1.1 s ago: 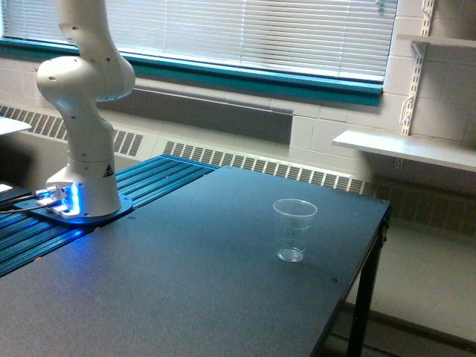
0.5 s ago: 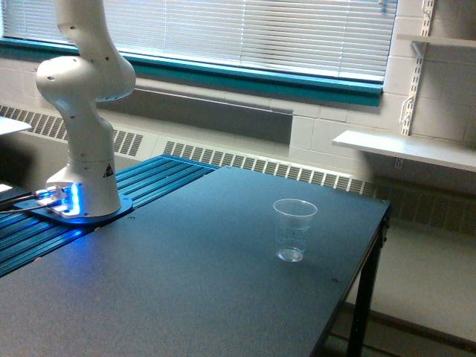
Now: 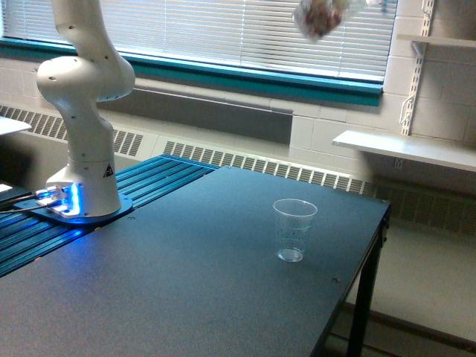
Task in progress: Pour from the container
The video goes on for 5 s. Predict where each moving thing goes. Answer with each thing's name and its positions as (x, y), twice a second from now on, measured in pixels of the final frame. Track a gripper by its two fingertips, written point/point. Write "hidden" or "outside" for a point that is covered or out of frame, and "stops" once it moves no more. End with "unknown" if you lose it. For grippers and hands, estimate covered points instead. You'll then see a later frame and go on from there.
clear plastic cup: (329, 9) (308, 53) (286, 97) (271, 136) (271, 160) (276, 170) (283, 173) (288, 173) (289, 174) (289, 172) (282, 171)
wrapped candies: (321, 17) (297, 62) (273, 106) (257, 146) (258, 165) (263, 172) (269, 174) (276, 175) (281, 177) (282, 174) (277, 173)
gripper: outside/(336, 0) (304, 84)/(306, 84) (269, 122)/(271, 122) (267, 141)/(269, 141) (266, 163)/(268, 163) (270, 173)/(272, 172) (275, 175)/(278, 175) (280, 174)/(283, 174) (282, 177)/(285, 176) (282, 173)/(285, 172) (275, 170)/(279, 169)

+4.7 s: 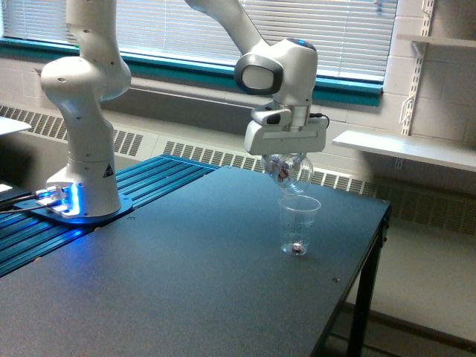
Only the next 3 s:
clear plastic cup: (289, 170) (278, 172) (286, 170) (293, 170) (294, 177) stops
wrapped candies: (283, 172) (273, 173) (280, 170) (287, 170) (289, 184) (290, 209) (292, 234)

